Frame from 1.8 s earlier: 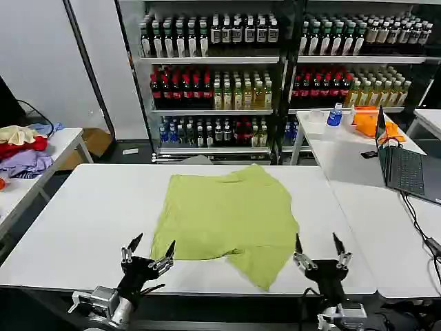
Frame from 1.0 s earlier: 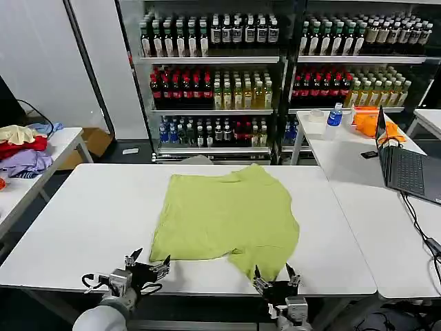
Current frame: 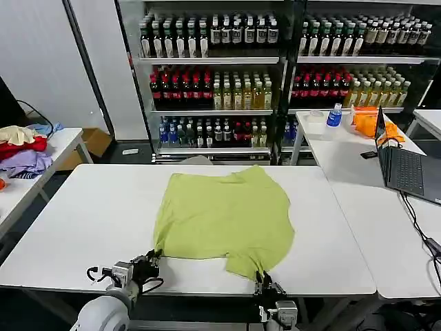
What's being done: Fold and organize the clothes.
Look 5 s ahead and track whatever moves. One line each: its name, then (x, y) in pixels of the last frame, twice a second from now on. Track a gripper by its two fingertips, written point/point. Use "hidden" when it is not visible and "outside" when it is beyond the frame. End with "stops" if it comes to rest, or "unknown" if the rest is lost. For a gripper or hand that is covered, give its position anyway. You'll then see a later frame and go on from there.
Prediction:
green T-shirt: (227, 219) (228, 225) (230, 222) (230, 216) (229, 213) (229, 213) (229, 213) (229, 213) (228, 214) (227, 216) (229, 229)
robot's left gripper: (159, 251)/(159, 251) (161, 253)/(161, 253) (164, 248)/(165, 248) (166, 235)/(166, 235) (168, 225)/(168, 225) (158, 220)/(179, 223) (159, 219)/(181, 222) (152, 228)/(174, 230) (161, 234)/(162, 234) (160, 240)/(161, 240) (156, 247)/(157, 247)
robot's right gripper: (262, 278)/(262, 278) (277, 273)/(277, 273) (292, 254)/(292, 254) (293, 231)/(293, 231) (288, 216)/(288, 216) (271, 216)/(294, 212) (276, 217)/(299, 212) (290, 229)/(313, 227) (295, 236)/(295, 236) (290, 238)/(290, 238) (300, 249)/(300, 249)

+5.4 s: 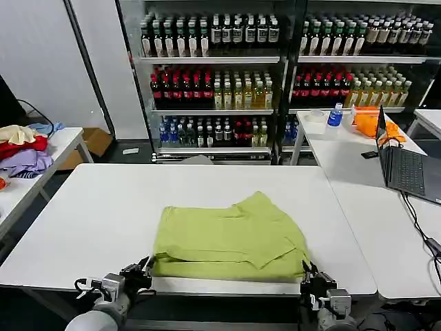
green T-shirt: (232, 242) (232, 242) (232, 243) (232, 243) (227, 242) (220, 242) (219, 241) (221, 241) (224, 245) (225, 253) (226, 254)
robot's left gripper: (142, 254)/(165, 259) (129, 242)/(154, 247) (139, 214)/(162, 217) (155, 205)/(176, 207) (166, 208)/(171, 209) (169, 214)/(170, 214) (168, 213)/(169, 213) (165, 206)/(165, 206) (165, 216)/(166, 216) (165, 234)/(165, 234) (154, 234)/(176, 240)
robot's right gripper: (293, 262)/(319, 260) (300, 244)/(327, 242) (284, 207)/(306, 206) (270, 192)/(289, 191) (256, 192)/(275, 191) (260, 199)/(260, 199) (262, 197)/(262, 197) (273, 190)/(273, 190) (282, 203)/(282, 203) (284, 221)/(284, 221) (271, 230)/(294, 227)

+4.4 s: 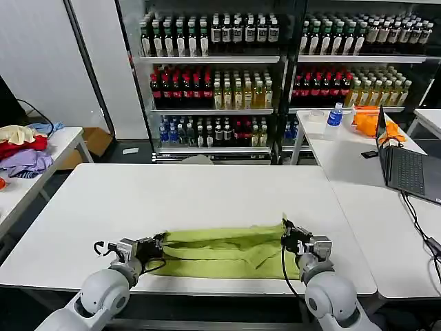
green T-shirt: (225, 252) (226, 254) (227, 254) (227, 254) (226, 254) (220, 254) (213, 251) (206, 249) stops
robot's left gripper: (165, 231)/(166, 231) (155, 235)/(176, 241) (149, 228)/(172, 233) (149, 242)/(171, 241) (161, 248)/(162, 248) (155, 245)/(155, 245) (111, 217)/(112, 217) (141, 211)/(142, 211) (188, 221)/(189, 221) (202, 233)/(219, 224) (206, 226)/(223, 219)
robot's right gripper: (284, 219)/(284, 219) (270, 229)/(293, 227) (275, 232)/(300, 230) (284, 244)/(309, 242) (289, 250)/(315, 248) (293, 248)/(319, 246) (296, 245)/(322, 243) (296, 246)/(322, 245) (297, 246)/(324, 245) (297, 245)/(324, 243) (294, 243)/(320, 242)

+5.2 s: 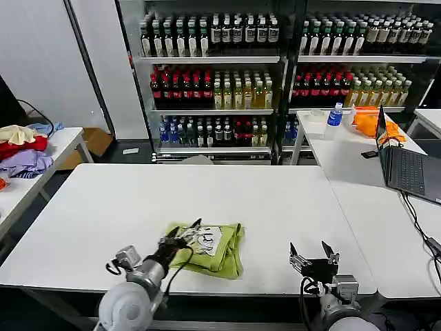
green T-shirt: (203, 249) (203, 249) (204, 249) (207, 248) (208, 249) (152, 226) (100, 212) (121, 222) (158, 230) (187, 233) (197, 234)
robot's left gripper: (191, 224)/(209, 217) (159, 231)/(178, 225) (166, 239)/(183, 231) (181, 236)/(182, 235) (181, 237)/(181, 237) (158, 219)/(159, 219) (82, 173)/(82, 173) (130, 208)/(130, 208) (185, 222)/(185, 222) (209, 221)/(231, 230) (220, 211)/(243, 218)
robot's right gripper: (293, 243)/(319, 241) (295, 244)/(321, 242) (301, 245)/(328, 244) (306, 247)/(335, 246) (308, 247)/(336, 246) (311, 242)/(339, 241) (309, 240)/(338, 239) (316, 245)/(345, 244) (318, 248)/(348, 248) (319, 247)/(349, 247) (316, 239)/(346, 238)

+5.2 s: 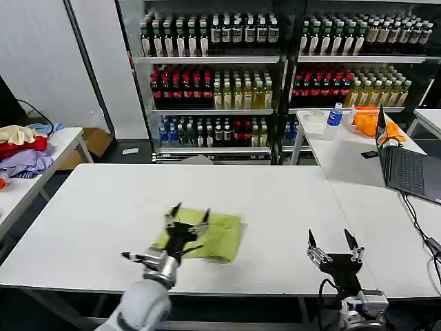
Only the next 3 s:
green T-shirt: (198, 234) (198, 234) (198, 234) (204, 230) (211, 226) (217, 224) (223, 221)
robot's left gripper: (202, 205)/(226, 211) (138, 204)/(164, 207) (118, 205)/(144, 208) (111, 205)/(137, 208) (113, 205)/(139, 208) (116, 206)/(142, 209) (120, 204)/(146, 207)
robot's right gripper: (314, 232)/(344, 231) (283, 226)/(309, 226) (235, 225)/(257, 226) (228, 221)/(228, 221) (239, 213)/(239, 213) (244, 203)/(264, 201) (264, 194)/(286, 190)

